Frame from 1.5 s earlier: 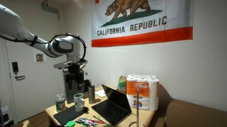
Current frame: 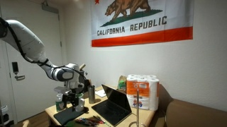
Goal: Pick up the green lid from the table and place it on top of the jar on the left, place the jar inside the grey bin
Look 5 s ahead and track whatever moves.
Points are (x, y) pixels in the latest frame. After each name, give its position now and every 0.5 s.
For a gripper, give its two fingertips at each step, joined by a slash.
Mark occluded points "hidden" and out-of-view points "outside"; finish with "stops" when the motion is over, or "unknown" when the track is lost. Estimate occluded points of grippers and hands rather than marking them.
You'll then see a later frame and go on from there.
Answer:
green lid: (71, 124) (71, 124) (71, 124) (71, 124) (71, 124) (71, 124) (71, 124) (71, 121) (71, 119) (70, 116) (66, 99)
gripper: (73, 111)/(65, 108) (72, 116)/(65, 112) (71, 120)/(64, 116) (72, 122)/(65, 118) (73, 124)/(66, 120) (74, 126)/(67, 121) (74, 126)/(67, 121) (73, 126)/(67, 122) (72, 126)/(68, 124) (74, 118)/(69, 115) (69, 100)/(63, 98)

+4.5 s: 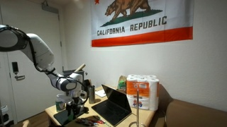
green lid: (71, 117) (66, 100) (65, 88) (65, 85) (64, 86) (61, 88) (60, 91) (60, 91) (61, 91) (60, 91) (59, 93)
gripper: (74, 119)/(69, 116) (69, 101)/(64, 100) (69, 87)/(62, 87) (69, 84)/(63, 85) (67, 86)/(61, 86) (64, 88)/(58, 89) (63, 91)/(57, 92) (64, 91)/(57, 92) (64, 91)/(57, 92) (64, 91)/(58, 91) (62, 93)/(56, 93)

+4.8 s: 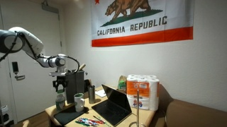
gripper: (64, 92)/(57, 92) (61, 95)/(54, 95) (62, 94)/(55, 94) (63, 95)/(57, 95) (64, 94)/(57, 94) (64, 94)/(58, 94) (64, 94)/(58, 94) (64, 95)/(58, 95) (65, 95)/(56, 95) stops

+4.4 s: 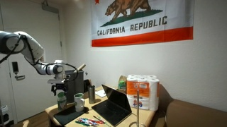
gripper: (65, 95)/(56, 95) (65, 95)/(56, 96) (66, 96)/(57, 96) (66, 96)/(57, 97) (66, 97)/(58, 98) (66, 97)/(58, 98) (68, 96)/(60, 97) (70, 93)/(62, 93) (70, 91)/(60, 92) (68, 94)/(58, 94) (68, 95)/(59, 96)

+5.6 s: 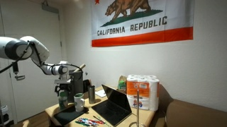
green lid: (63, 94) (63, 94) (63, 94) (63, 94) (64, 91) (64, 82) (64, 73) (67, 60) (67, 55) (65, 58) (64, 60)
clear jar with green label: (63, 101) (63, 101) (63, 101) (64, 101) (64, 98) (65, 89) (65, 81) (70, 67) (70, 62) (67, 64) (67, 67)
gripper: (68, 95)/(59, 96) (69, 95)/(59, 96) (69, 96)/(60, 97) (68, 96)/(61, 97) (67, 96)/(60, 97) (67, 91)/(59, 91) (68, 77)/(60, 77) (72, 61)/(65, 63) (72, 56)/(65, 58) (68, 59)/(62, 60) (70, 63)/(63, 64)

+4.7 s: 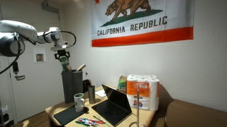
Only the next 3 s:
green lid: (63, 59) (65, 61) (66, 63) (63, 75) (56, 109) (55, 114) (55, 114)
clear jar with green label: (66, 66) (67, 67) (69, 68) stops
gripper: (68, 61)/(61, 62) (71, 64)/(65, 65) (72, 65)/(66, 66) (72, 67)/(65, 68) (73, 69)/(64, 70) (73, 69)/(65, 70) (73, 67)/(64, 67)

